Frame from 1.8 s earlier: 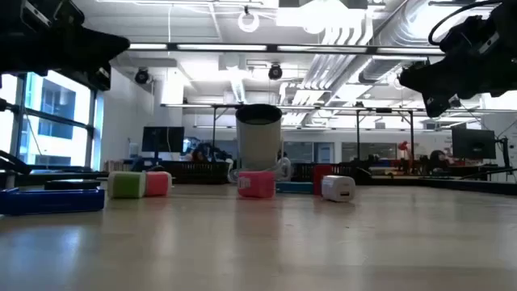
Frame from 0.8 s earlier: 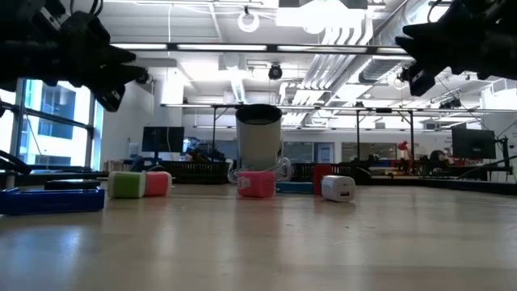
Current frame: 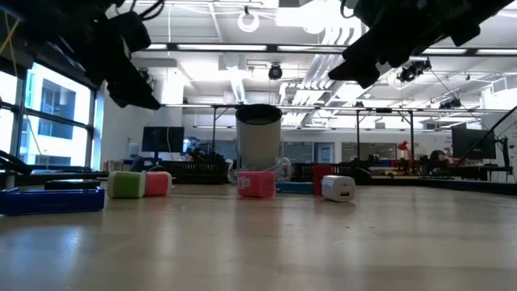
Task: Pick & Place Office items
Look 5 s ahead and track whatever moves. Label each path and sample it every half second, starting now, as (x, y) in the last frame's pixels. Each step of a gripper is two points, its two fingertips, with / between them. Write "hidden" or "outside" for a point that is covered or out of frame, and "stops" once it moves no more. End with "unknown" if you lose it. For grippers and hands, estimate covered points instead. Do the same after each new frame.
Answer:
red wall charger: (322, 179) (322, 179) (322, 179) (322, 179) (322, 179) (322, 179) (320, 179) (317, 179) (315, 179) (304, 146) (289, 69)
robot's left gripper: (158, 108)/(151, 94) (163, 122)/(156, 110) (184, 102)/(179, 93) (188, 102)/(185, 96) (186, 107)/(182, 101) (183, 111)/(179, 105) (183, 111)/(179, 105) (183, 112)/(178, 106) (181, 114)/(176, 109) (180, 115)/(175, 110) (191, 101)/(187, 94)
robot's right gripper: (342, 58)/(330, 76) (346, 112)/(340, 122) (336, 142)/(334, 141) (329, 145)/(322, 135) (331, 154)/(315, 140) (344, 160)/(321, 146) (328, 171)/(306, 157) (334, 184)/(310, 171) (321, 183)/(311, 177) (308, 154)/(302, 148) (287, 65)/(287, 65)

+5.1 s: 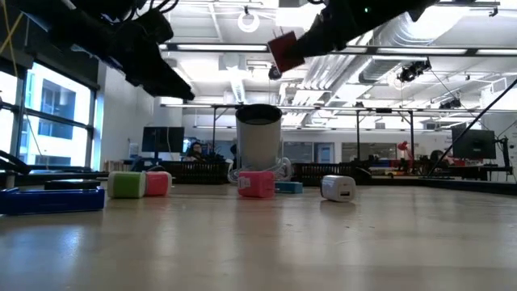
red wall charger: (286, 52) (276, 28) (269, 30) (261, 31) (257, 30) (257, 26) (257, 28) (257, 29) (256, 30) (256, 32) (244, 48)
robot's left gripper: (194, 95)/(190, 88) (215, 74)/(211, 67) (234, 62)/(233, 54) (236, 47)/(234, 37) (237, 34)/(233, 21) (246, 36)/(243, 22) (251, 28)/(248, 13) (257, 29)/(255, 16) (257, 26)/(255, 18) (256, 26)/(254, 19) (244, 45)/(244, 41)
robot's right gripper: (283, 53)/(283, 54) (273, 29)/(273, 34) (262, 40)/(262, 45) (253, 35)/(253, 41) (253, 29)/(253, 35) (252, 24)/(252, 30) (252, 29)/(252, 34) (252, 27)/(252, 33) (253, 30)/(252, 36) (251, 37)/(255, 55) (254, 45)/(258, 60)

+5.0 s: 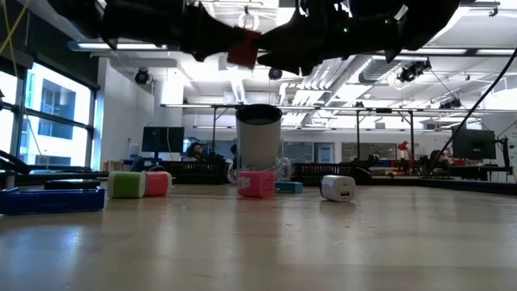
red wall charger: (244, 48) (236, 74) (216, 93) (196, 86) (172, 78) (156, 85) (159, 97) (170, 110) (186, 119) (191, 131) (193, 142)
robot's left gripper: (244, 45)/(244, 41) (235, 72)/(237, 70) (212, 96)/(216, 96) (198, 88)/(200, 85) (165, 66)/(166, 62) (152, 82)/(155, 79) (157, 98)/(162, 96) (170, 104)/(175, 102) (185, 116)/(189, 114) (191, 132)/(196, 130) (191, 141)/(197, 139)
robot's right gripper: (254, 45)/(258, 60) (264, 70)/(266, 81) (268, 79)/(269, 89) (271, 87)/(272, 97) (272, 90)/(274, 100) (269, 83)/(271, 94) stops

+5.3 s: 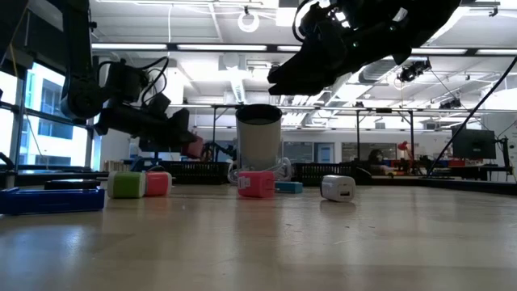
red wall charger: (192, 146) (190, 151) (190, 157) (190, 163) hidden hidden hidden hidden hidden hidden hidden
robot's left gripper: (190, 142)/(196, 140) (188, 147)/(194, 145) (187, 152)/(193, 150) (185, 154)/(193, 151) (185, 154)/(194, 151) (201, 116)/(207, 112) (190, 88)/(191, 82) (169, 70)/(161, 56) (157, 28)/(144, 13) (137, 48)/(124, 33) (141, 55)/(129, 41)
robot's right gripper: (269, 80)/(270, 92) (268, 80)/(269, 91) (268, 79)/(269, 91) (268, 79)/(269, 91) (268, 79)/(269, 91) (270, 83)/(270, 94) (273, 82)/(270, 94) (290, 50)/(272, 77) outside/(282, 27) (308, 47)/(295, 72) (293, 101)/(291, 117)

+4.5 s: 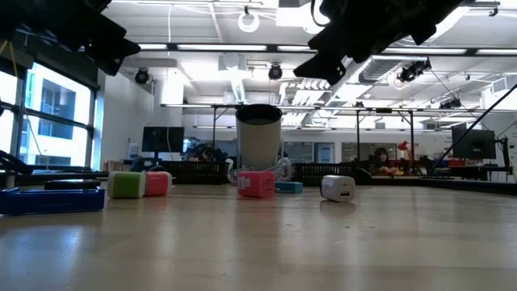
teal wall charger: (288, 188) (288, 188) (288, 188) (288, 188) (288, 188) (288, 188) (288, 188) (287, 188) (282, 185) (265, 158) (257, 114)
robot's left gripper: (137, 48)/(124, 33) (141, 55)/(129, 41) (148, 61)/(137, 49) (152, 68)/(143, 57) (155, 73)/(147, 63) (167, 83)/(159, 74) (168, 83)/(161, 75) (168, 83)/(161, 74) (168, 83)/(161, 74) (168, 83)/(161, 74) (174, 72)/(167, 62)
robot's right gripper: (308, 47)/(295, 72) (293, 101)/(291, 117) (282, 139)/(287, 145) (281, 159)/(287, 160) (282, 161)/(288, 162) (281, 183)/(288, 183) (283, 190)/(290, 189) (282, 191)/(288, 190) (282, 189)/(285, 189) (263, 166)/(266, 168) (257, 84)/(258, 90)

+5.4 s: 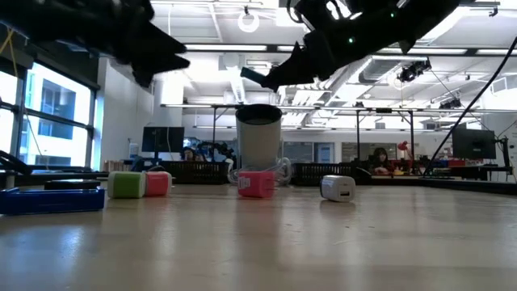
teal wall charger: (258, 78) (260, 77) (261, 74) (257, 76) (252, 78) (251, 78) (251, 71) (249, 79) (245, 83) (240, 79) (236, 73)
robot's left gripper: (191, 66)/(188, 53) (224, 66)/(221, 47) (226, 66)/(224, 46) (243, 70)/(240, 49) (246, 77)/(244, 57) (245, 73)/(245, 67) (245, 68)/(244, 62) (242, 75)/(240, 70) (237, 82)/(234, 78) (232, 62)/(230, 61) (228, 65)/(227, 67)
robot's right gripper: (262, 83)/(265, 83) (264, 81)/(266, 78) (265, 80)/(266, 75) (260, 76)/(261, 72) (255, 88)/(257, 83) (256, 88)/(257, 83) (251, 80)/(253, 76) (267, 37)/(268, 40) (277, 39)/(274, 49) (266, 44)/(262, 57) (265, 53)/(262, 66)

